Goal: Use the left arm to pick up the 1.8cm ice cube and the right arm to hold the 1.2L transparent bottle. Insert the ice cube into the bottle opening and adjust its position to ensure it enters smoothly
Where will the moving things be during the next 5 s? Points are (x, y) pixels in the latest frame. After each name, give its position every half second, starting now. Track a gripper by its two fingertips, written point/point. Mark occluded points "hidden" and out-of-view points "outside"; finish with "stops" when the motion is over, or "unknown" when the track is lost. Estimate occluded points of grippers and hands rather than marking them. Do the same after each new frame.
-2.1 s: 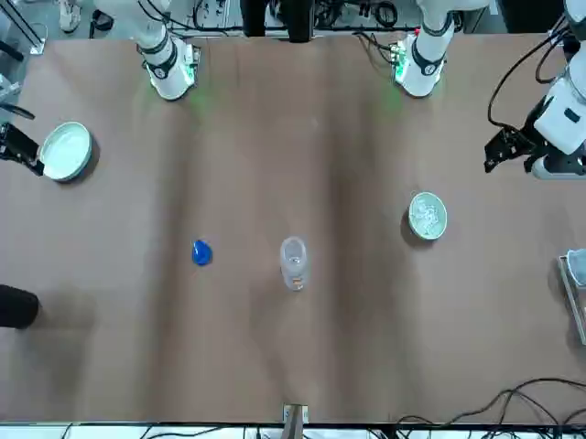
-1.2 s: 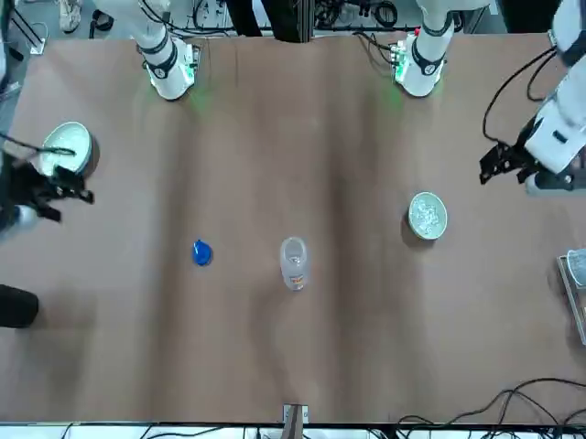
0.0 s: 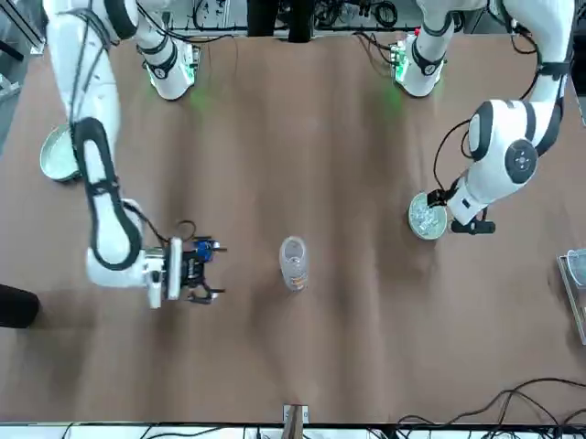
small clear ice cube: (423, 217) (423, 217) (423, 217) hidden hidden hidden (421, 218) (423, 214) (424, 210) (399, 215) (357, 226)
left gripper: (226, 250)/(224, 291) (260, 247)/(257, 285) (272, 245)/(270, 282) (281, 243)/(278, 280) (285, 241)/(284, 279) (285, 242)/(284, 281) stops
right gripper: (429, 207)/(454, 210) (418, 209)/(441, 217) (415, 214)/(435, 222) (412, 217)/(431, 226) (412, 219)/(430, 227) (414, 218)/(428, 224) (417, 218)/(426, 221) (419, 213)/(428, 217) (421, 209)/(430, 213) (396, 214)/(406, 217) (353, 227)/(363, 227)

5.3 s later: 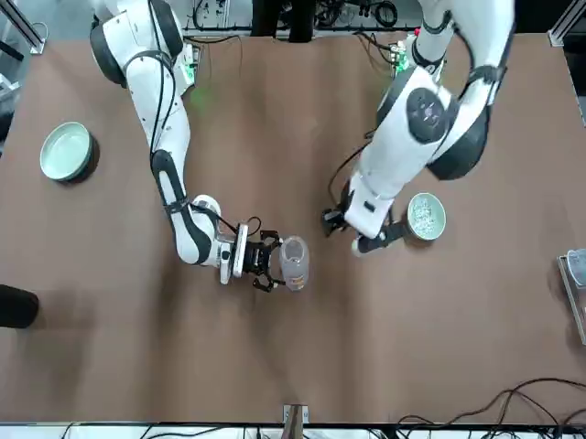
small clear ice cube: (331, 232) (308, 243) (290, 253) (291, 257) (293, 260) (294, 264) stops
left gripper: (284, 242)/(286, 284) (284, 242)/(286, 284) (284, 243)/(285, 284) (283, 243)/(285, 285) (283, 244)/(284, 286) (282, 248)/(280, 289) (275, 261)/(268, 297) (252, 265)/(246, 304) (195, 263)/(190, 305) (136, 238)/(118, 281) (78, 203)/(42, 229)
right gripper: (327, 235)/(338, 233) (303, 244)/(314, 245) (284, 251)/(295, 254) (281, 247)/(296, 251) (278, 244)/(298, 249) (287, 238)/(311, 243) (345, 221)/(373, 225) (423, 191)/(460, 195) (466, 171)/(505, 171) (491, 166)/(532, 164) (514, 171)/(557, 171)

